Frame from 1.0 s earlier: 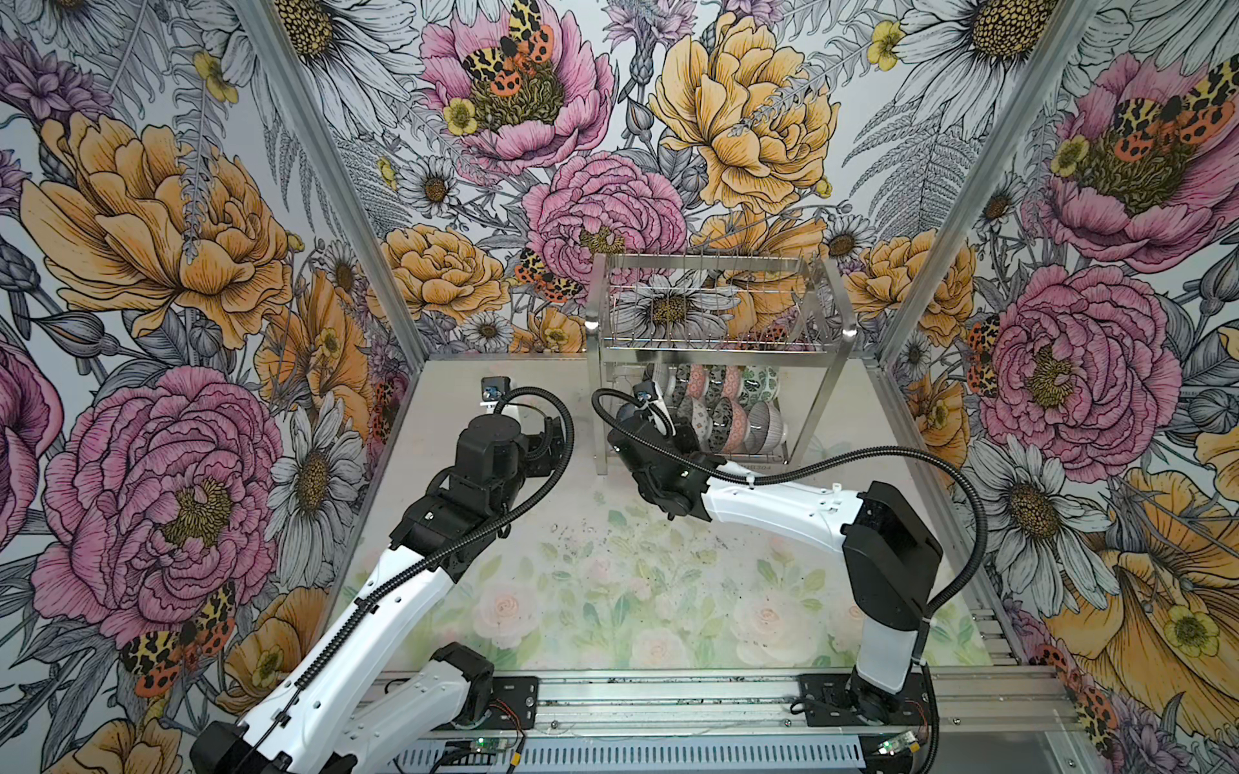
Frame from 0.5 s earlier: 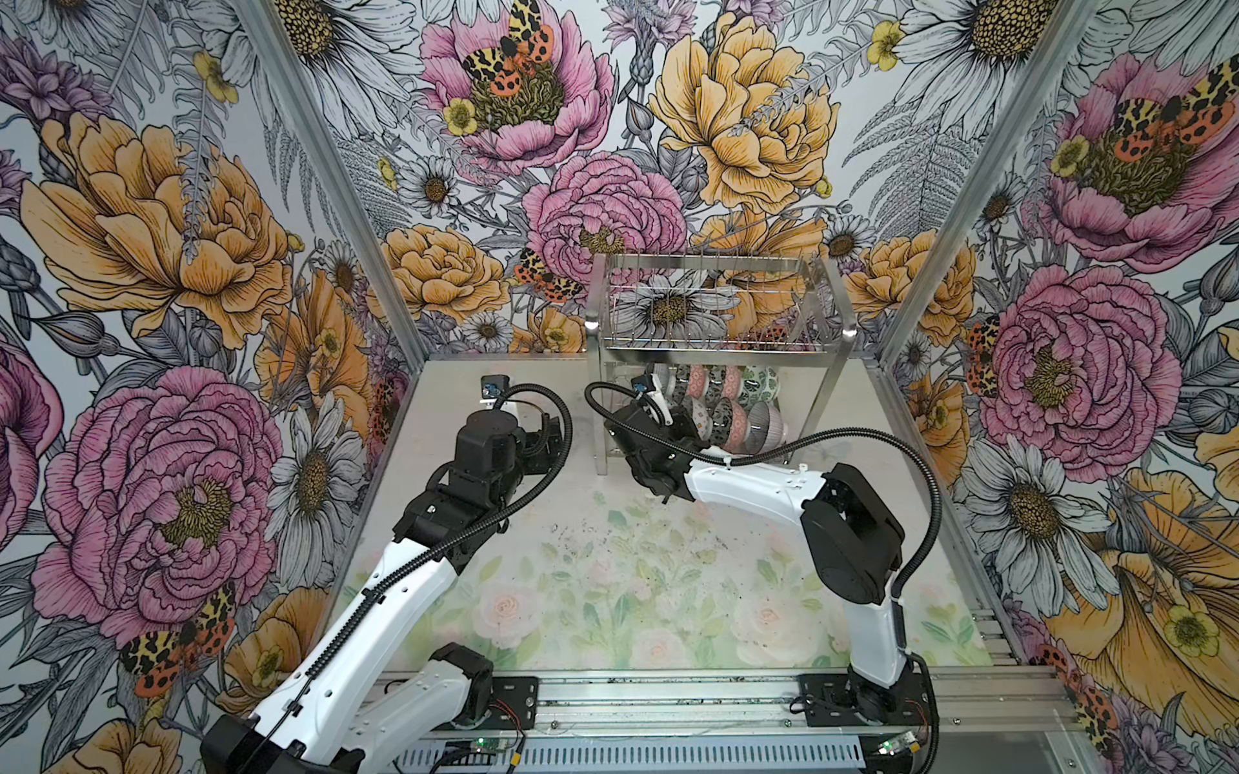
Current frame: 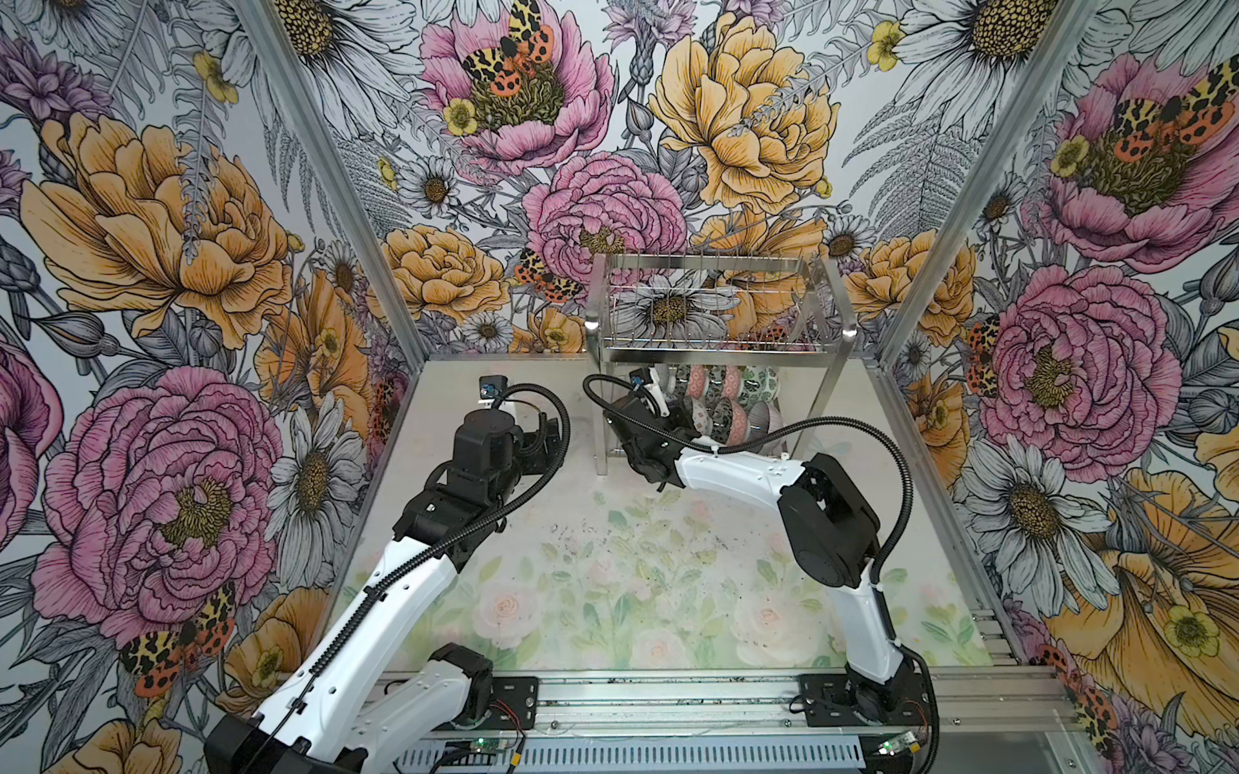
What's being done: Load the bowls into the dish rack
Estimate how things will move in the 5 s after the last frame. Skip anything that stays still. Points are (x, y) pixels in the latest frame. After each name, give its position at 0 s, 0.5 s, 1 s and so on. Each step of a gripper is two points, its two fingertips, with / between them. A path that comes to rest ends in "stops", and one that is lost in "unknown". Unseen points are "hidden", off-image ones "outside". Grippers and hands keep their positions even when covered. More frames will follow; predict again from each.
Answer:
robot's left gripper: (499, 426)/(556, 423) (499, 426)/(556, 422) (498, 426)/(555, 422) (499, 426)/(555, 422) (500, 428)/(556, 424) (500, 428)/(556, 424) (499, 429)/(555, 425) (499, 429)/(555, 425) (488, 437)/(545, 432) (471, 457)/(528, 448) (449, 471)/(504, 458)
robot's right gripper: (677, 403)/(681, 402) (678, 403)/(681, 402) (679, 401)/(683, 399) (678, 401)/(682, 399) (673, 402)/(678, 400) (664, 407)/(675, 401) (647, 415)/(673, 402) (642, 414)/(685, 394) (670, 430)/(719, 410) (765, 439)/(824, 433) (824, 472)/(879, 481)

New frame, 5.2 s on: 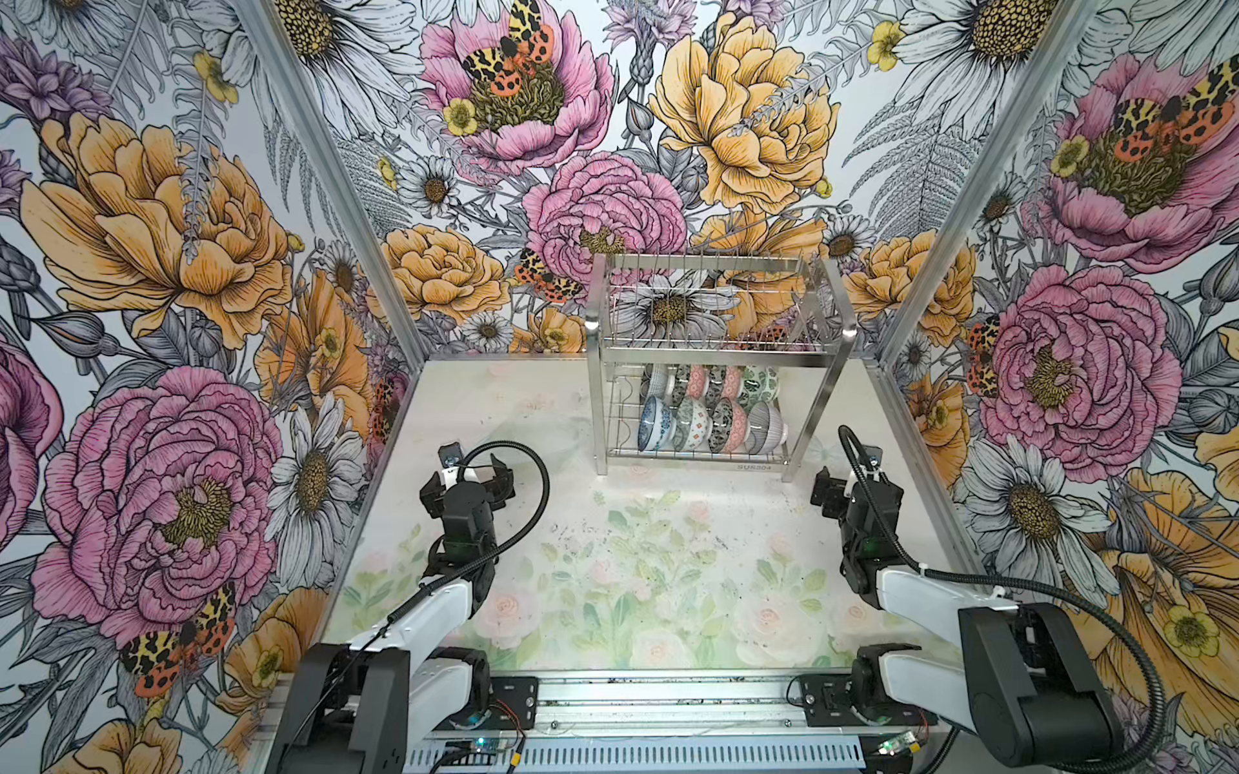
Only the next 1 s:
robot's left gripper: (440, 473)/(493, 458) (460, 457)/(509, 448) (457, 453)/(506, 443)
robot's right gripper: (826, 470)/(879, 480) (814, 455)/(864, 462) (814, 451)/(864, 458)

